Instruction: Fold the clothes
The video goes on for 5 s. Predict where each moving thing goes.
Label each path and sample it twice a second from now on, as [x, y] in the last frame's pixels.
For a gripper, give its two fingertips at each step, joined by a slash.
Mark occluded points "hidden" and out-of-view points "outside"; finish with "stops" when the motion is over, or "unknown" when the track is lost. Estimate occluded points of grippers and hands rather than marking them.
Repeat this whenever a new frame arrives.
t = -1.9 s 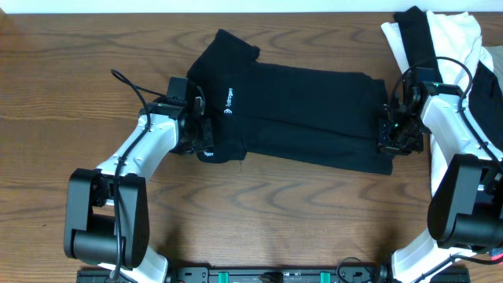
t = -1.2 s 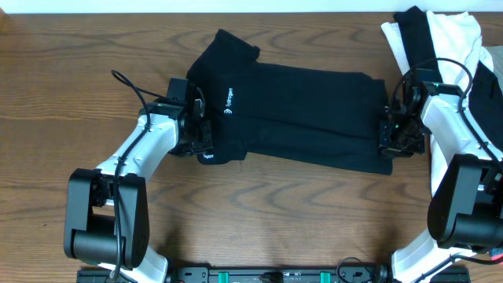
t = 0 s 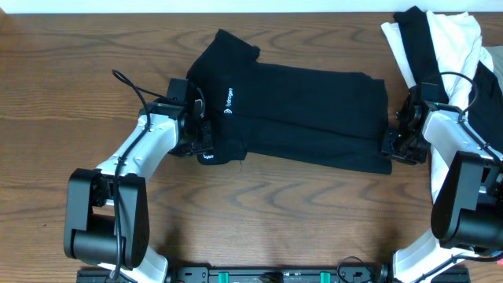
black polo shirt: [284, 109] [284, 109] [283, 108] [261, 104] [255, 138] [292, 127] [297, 28] [298, 57] [299, 86] [299, 115] [299, 115]
robot's left gripper: [211, 144]/[212, 144] [211, 144]/[212, 144] [205, 116]/[206, 115] [141, 81]/[142, 81] [84, 79]/[85, 79] [141, 19]/[142, 18] outside [170, 72]/[171, 71] [186, 143]/[187, 143] [179, 165]/[200, 156] [195, 117]/[197, 116]
robot's right gripper: [385, 155]/[397, 159] [388, 156]/[388, 156] [405, 127]/[405, 127] [451, 94]/[451, 94] outside [461, 58]/[461, 58] [473, 6]/[473, 6] [453, 90]/[453, 90] [440, 143]/[440, 143] [450, 145]/[450, 145] [449, 145]/[449, 145]

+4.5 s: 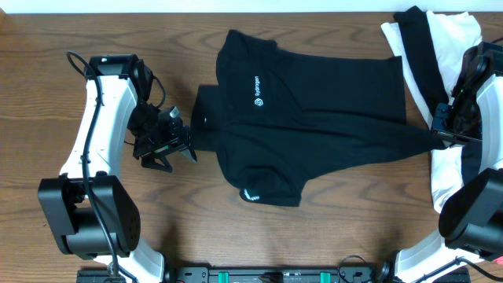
black polo shirt: [299, 115] [299, 115] [299, 115] [299, 115] [296, 115] [287, 116] [280, 116] stops
robot's left gripper: [179, 165]/[200, 156] [195, 117]/[197, 116] [221, 127]/[222, 126] [221, 137]/[222, 137] [219, 144]/[220, 144] [186, 133]/[187, 133] [174, 129]/[176, 128] [194, 143]/[198, 142] [209, 188]/[223, 183] [218, 186]/[234, 178] [219, 196]/[236, 185]
robot's right gripper: [450, 145]/[450, 145] [449, 145]/[449, 145] [448, 145]/[448, 145] [447, 144]/[447, 144] [445, 144]/[445, 144] [434, 143]/[434, 143] [421, 138]/[421, 138] stops

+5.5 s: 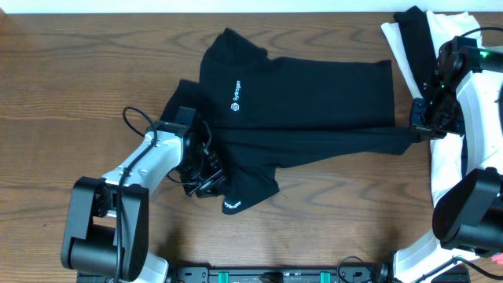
black polo shirt: [281, 116] [281, 116] [281, 116] [281, 113] [281, 111] [281, 113] [281, 116] [281, 113] [283, 109] stops
robot's left gripper: [225, 190]/[234, 184] [230, 187]/[231, 187] [224, 197]/[235, 189] [241, 190]/[242, 190] [210, 166]/[211, 165] [186, 152]/[186, 151] [184, 151]/[185, 151] [186, 149]/[187, 149] [194, 131]/[195, 131] [200, 110]/[200, 109] [206, 102]/[207, 101]
robot's right gripper: [423, 138]/[423, 138] [423, 138]/[423, 138] [423, 139]/[423, 139] [423, 140]/[423, 140] [421, 142]/[421, 142] [412, 155]/[412, 155] [405, 172]/[405, 172] [402, 167]/[402, 167] [403, 151]/[403, 151] [399, 148]/[399, 148] [399, 143]/[399, 143]

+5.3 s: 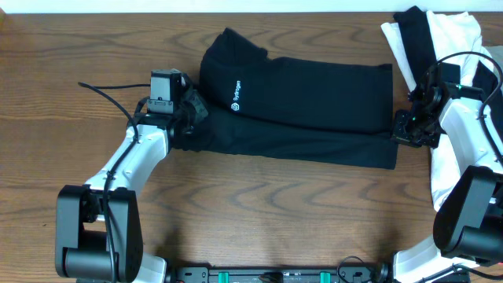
black polo shirt: [284, 106] [284, 106] [284, 106] [284, 106] [284, 106] [281, 120] [278, 129] [277, 133] stops
robot's left gripper: [205, 102]/[206, 101] [203, 94]/[204, 93] [192, 106]/[212, 95] [195, 116]/[207, 111] [196, 128]/[208, 123] [193, 153]/[206, 149] [191, 173]/[204, 168] [175, 141]/[206, 131] [172, 79]/[201, 72] [184, 74]/[207, 67] [208, 83]/[213, 82]
robot's right gripper: [399, 140]/[399, 140] [397, 143]/[397, 143] [391, 130]/[405, 135] [392, 136]/[395, 137] [377, 141]/[379, 141] [382, 155]/[382, 155] [393, 161]/[393, 161] [409, 125]/[415, 127] [411, 124]/[418, 125] [410, 129]/[416, 130] [411, 129]/[416, 130]

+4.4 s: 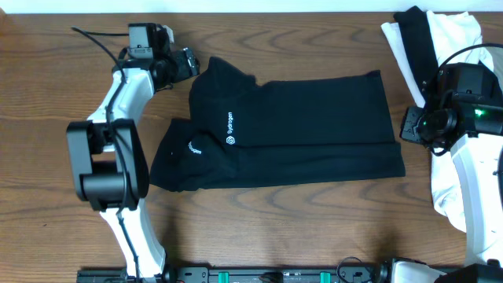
black polo shirt: [277, 133] [277, 133] [277, 133] [277, 133] [277, 133] [277, 133] [277, 133] [277, 132] [277, 133] [272, 140] [272, 146]
robot's left gripper: [179, 69]/[203, 61] [204, 81]/[211, 79] [207, 81]/[208, 81] [205, 75]/[206, 75] [209, 76]/[210, 76] [211, 76]/[212, 76] [208, 79]/[208, 79] [201, 68]/[202, 67] [199, 78]/[200, 78] [193, 109]/[194, 108] [192, 128]/[193, 128]
robot's right gripper: [410, 129]/[416, 130] [411, 129]/[416, 131] [405, 103]/[414, 105] [374, 84]/[389, 86] [371, 75]/[386, 77] [372, 73]/[380, 73] [374, 75]/[374, 75] [401, 65]/[401, 65] [408, 82]/[408, 82] [409, 108]/[409, 108] [408, 114]/[408, 114]

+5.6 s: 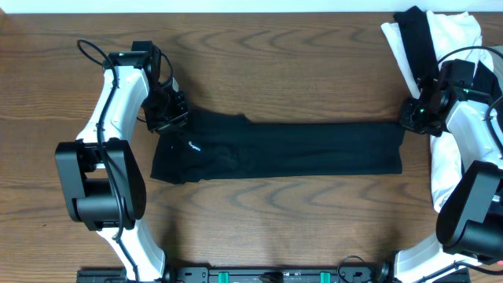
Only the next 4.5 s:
robot's left gripper: [191, 126]/[194, 125] [190, 131]/[198, 128] [190, 131]/[198, 128] [190, 131]/[198, 128] [190, 131]/[198, 128] [188, 131]/[200, 125] [181, 98]/[204, 89] [191, 92]/[214, 85] [191, 100]/[213, 94] [195, 104]/[211, 99]
robot's right gripper: [403, 121]/[403, 121] [403, 122]/[403, 122] [403, 126]/[404, 126] [405, 125]/[405, 125] [401, 121]/[408, 123] [390, 132]/[390, 132] [382, 148]/[382, 148] stops

